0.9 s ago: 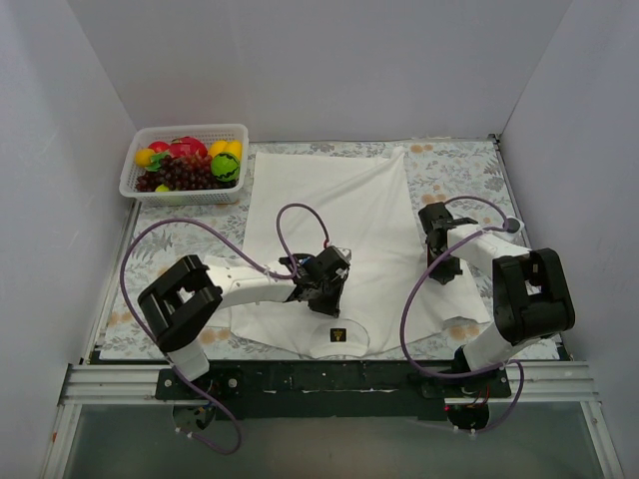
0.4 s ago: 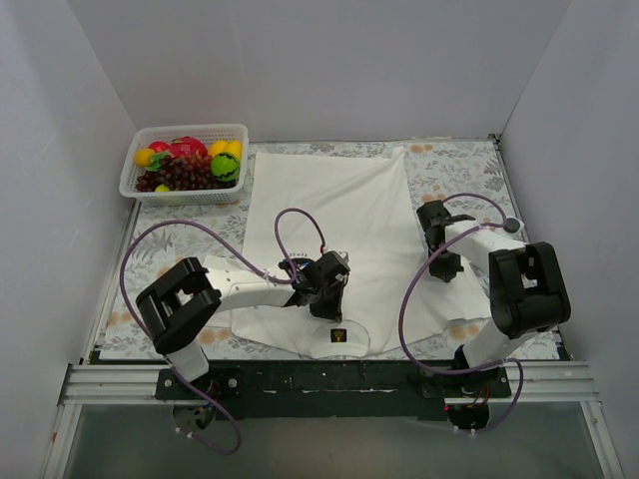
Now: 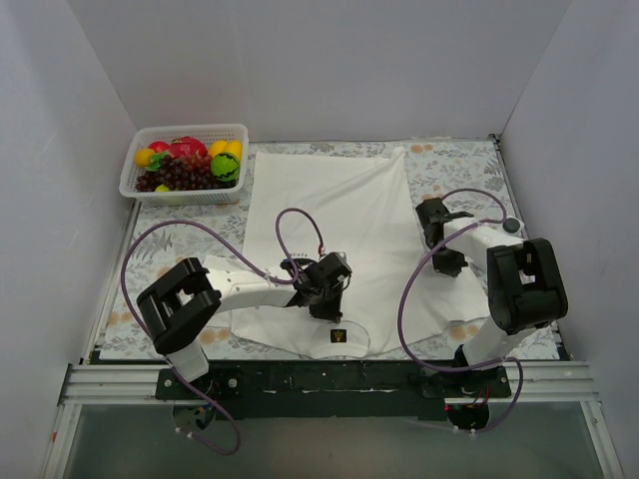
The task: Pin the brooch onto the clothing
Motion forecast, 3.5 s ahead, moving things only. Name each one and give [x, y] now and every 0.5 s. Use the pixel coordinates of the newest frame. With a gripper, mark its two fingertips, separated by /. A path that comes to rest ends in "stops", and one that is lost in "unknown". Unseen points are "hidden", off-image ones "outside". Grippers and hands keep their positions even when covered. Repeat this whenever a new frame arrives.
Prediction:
robot's left gripper: [336, 320]/[337, 320] [331, 316]/[332, 316] [330, 317]/[331, 317] [326, 321]/[327, 321] [334, 308]/[339, 309] [327, 253]/[363, 261] [310, 239]/[345, 245] [294, 234]/[330, 234]
robot's right gripper: [455, 274]/[455, 274] [436, 253]/[436, 253] [429, 294]/[429, 294] [431, 303]/[431, 303] [422, 268]/[422, 268] [407, 230]/[421, 228] [399, 221]/[430, 212] [403, 228]/[434, 216]

